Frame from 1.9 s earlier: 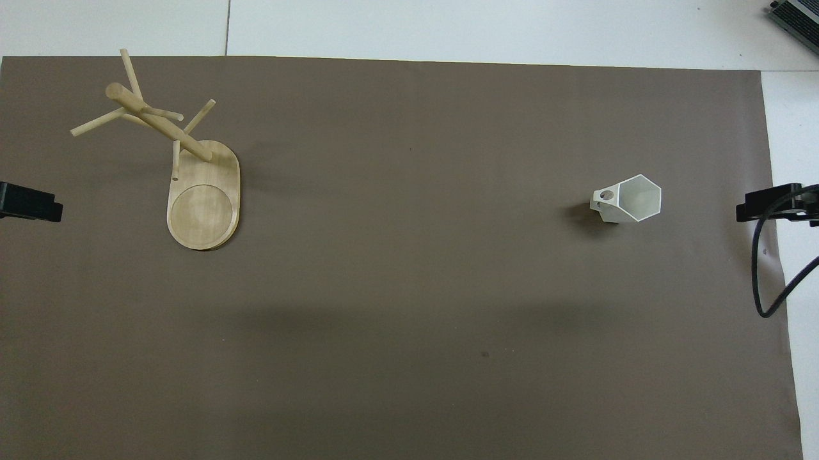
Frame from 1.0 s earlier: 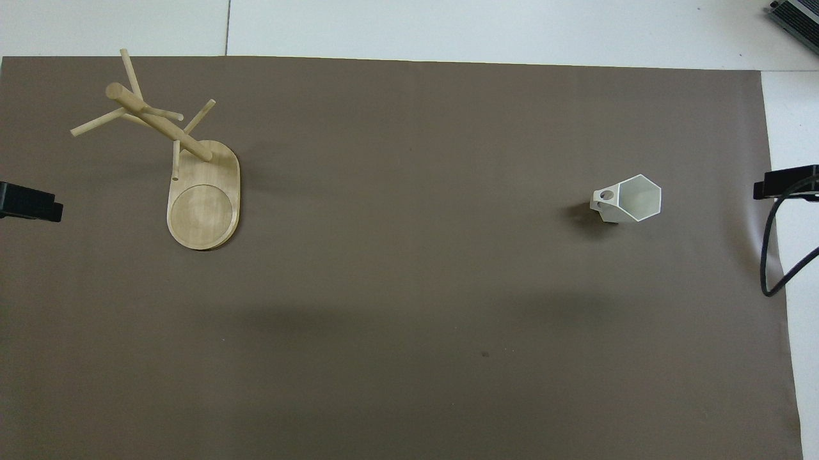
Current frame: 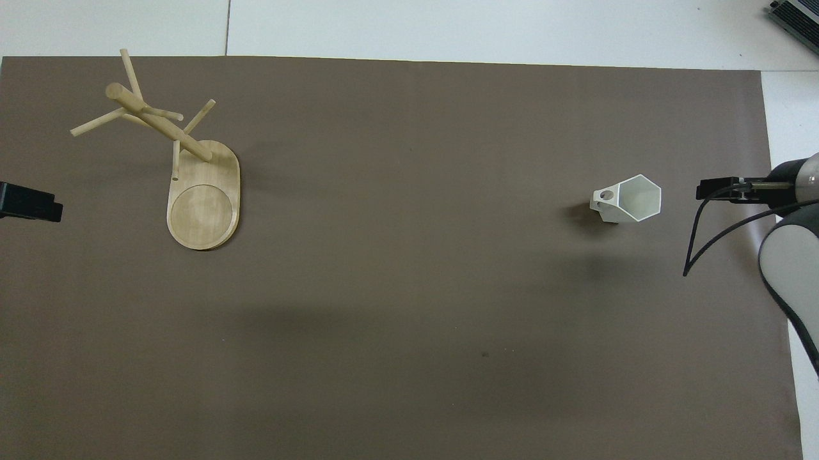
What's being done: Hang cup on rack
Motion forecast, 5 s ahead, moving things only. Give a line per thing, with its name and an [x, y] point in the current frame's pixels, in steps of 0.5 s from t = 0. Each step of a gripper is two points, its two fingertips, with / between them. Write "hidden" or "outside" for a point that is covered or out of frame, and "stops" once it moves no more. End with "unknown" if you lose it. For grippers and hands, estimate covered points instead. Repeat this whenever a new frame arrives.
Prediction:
white faceted cup: [627, 201] [627, 201] [627, 201] [627, 201] [627, 200] [626, 196] [607, 190] [566, 161] [495, 145] [429, 141] [351, 142]
robot's right gripper: [758, 197]/[701, 192] [718, 183]/[667, 181] [692, 182]/[643, 183] [682, 191]/[637, 192] [669, 194]/[642, 194] [650, 192]/[647, 192] [633, 189]/[630, 188] [592, 159]/[590, 158] [521, 146]/[519, 146] [450, 140]/[448, 140] [381, 134]/[379, 133]

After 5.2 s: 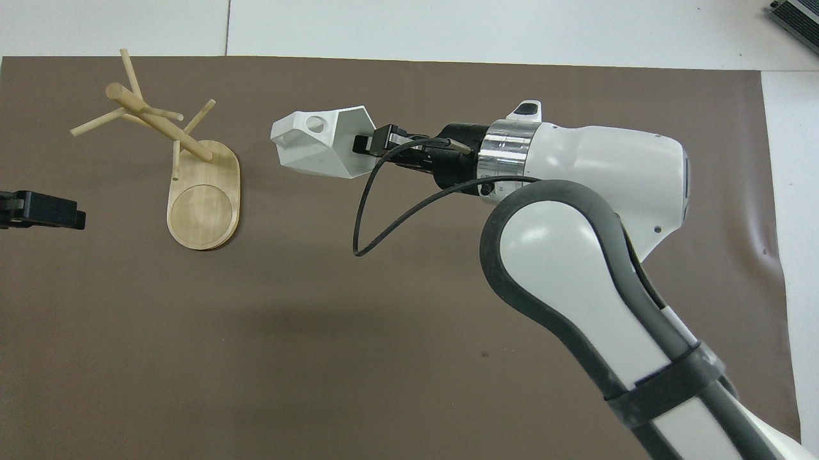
white faceted cup: [324, 143] [292, 165] [288, 166] [282, 168] [264, 178] [263, 179] [249, 194] [248, 198] [243, 204] [245, 201] [247, 196]
robot's left gripper: [72, 219]/outside [115, 211]/[51, 197] [120, 205]/[70, 160] [166, 204]/[137, 146] [179, 201]/[166, 138] [187, 217]/[182, 152] [210, 217]/[201, 154] [216, 230]/[209, 167] [206, 238]/[199, 175] [190, 239]/[184, 176] [206, 247]/[199, 186]
robot's right gripper: [357, 146]/[355, 145] [327, 168]/[325, 167] [327, 169]/[324, 167] [318, 175]/[316, 174] [300, 188]/[298, 186] [299, 189]/[297, 187] [286, 200]/[284, 198] stops

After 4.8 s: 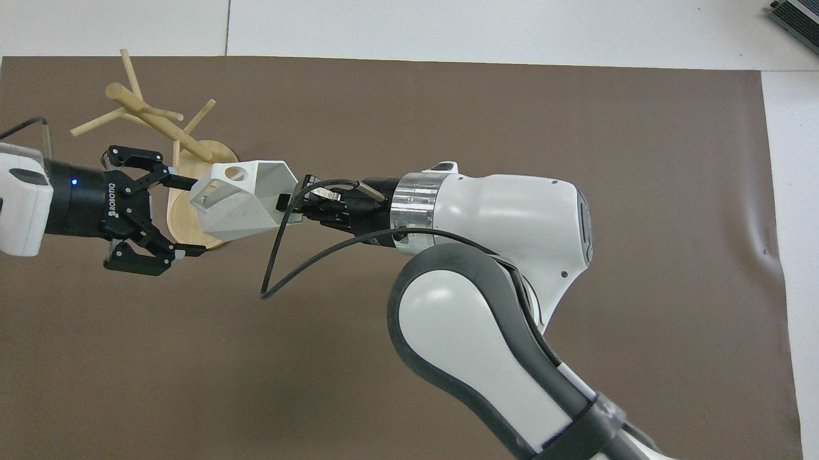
white faceted cup: [246, 199] [249, 191] [251, 181] stops
robot's left gripper: [197, 245]/[190, 184] [221, 247]/[214, 186] [232, 245]/[223, 184] [232, 232]/[221, 169] [230, 232]/[221, 169] [230, 235]/[221, 172] [231, 228]/[219, 165] [239, 226]/[226, 162] [243, 218]/[232, 167] stops
robot's right gripper: [283, 204]/[280, 203] [287, 193]/[284, 192] [288, 188]/[285, 186] [287, 187]/[285, 186] [285, 190]/[283, 189] [284, 191]/[282, 190] [284, 191]/[282, 190] [284, 192]/[282, 190] [285, 191]/[282, 190] [285, 191]/[283, 190] [292, 196]/[275, 186]

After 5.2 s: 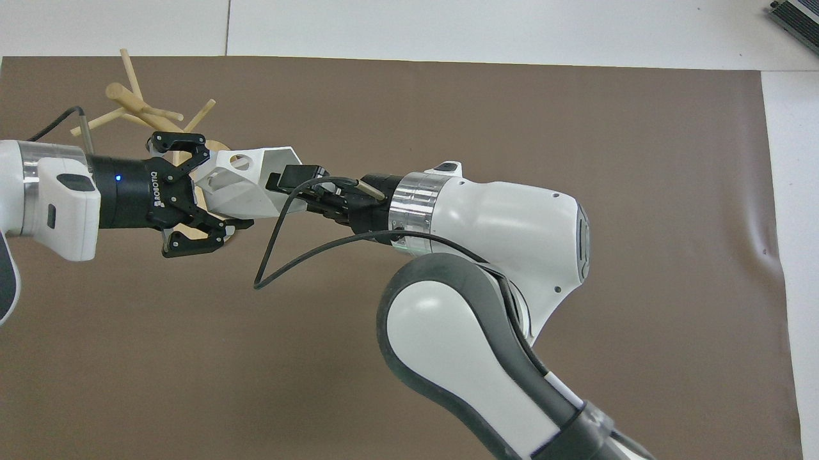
white faceted cup: [252, 184] [248, 183] [234, 170] [216, 154] [215, 146] [220, 141] [215, 137] [209, 132] [204, 127] [198, 125] [187, 123]
robot's left gripper: [247, 217]/[237, 169] [244, 216]/[234, 168] [231, 209]/[219, 162] [214, 188]/[192, 148] [214, 179]/[183, 146] [230, 171]/[197, 144] [226, 169]/[192, 148] [222, 165]/[187, 146] [219, 157]/[183, 141] [219, 156]/[184, 143] [207, 153]/[171, 144]
robot's right gripper: [299, 200]/[271, 183] [313, 204]/[269, 177] [364, 169]/[314, 154] [458, 125]/[408, 128] [578, 128]/[533, 152] [671, 151]/[628, 175] [760, 187]/[705, 204] [793, 226]/[727, 224] [810, 238]/[742, 234] [816, 239]/[746, 231] [763, 231]/[693, 231]

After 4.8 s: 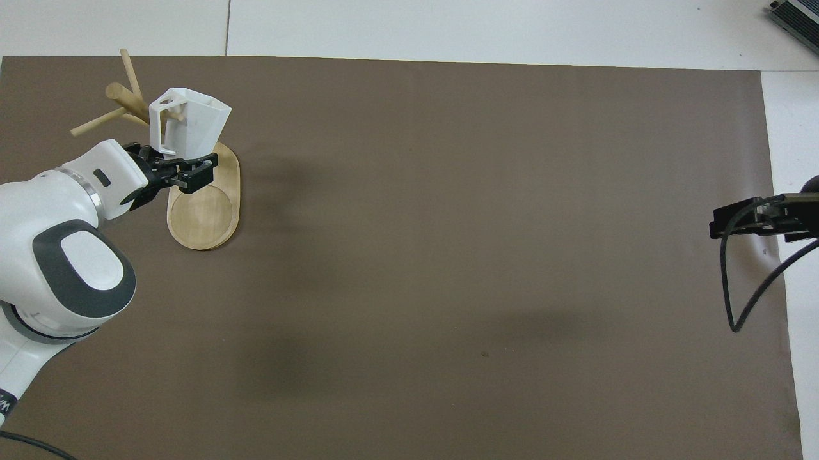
robot's left gripper: [213, 154]/[177, 144] [203, 151]/[168, 144] [213, 153]/[181, 153] [219, 156]/[188, 160] [211, 160]/[178, 162] [179, 159]/[131, 153] [98, 182]/[34, 166] [70, 208]/outside [78, 208]/[8, 188] [80, 207]/[9, 187] [85, 208]/[11, 202]
robot's right gripper: [785, 234]/[715, 231] [766, 217]/[696, 217] stops

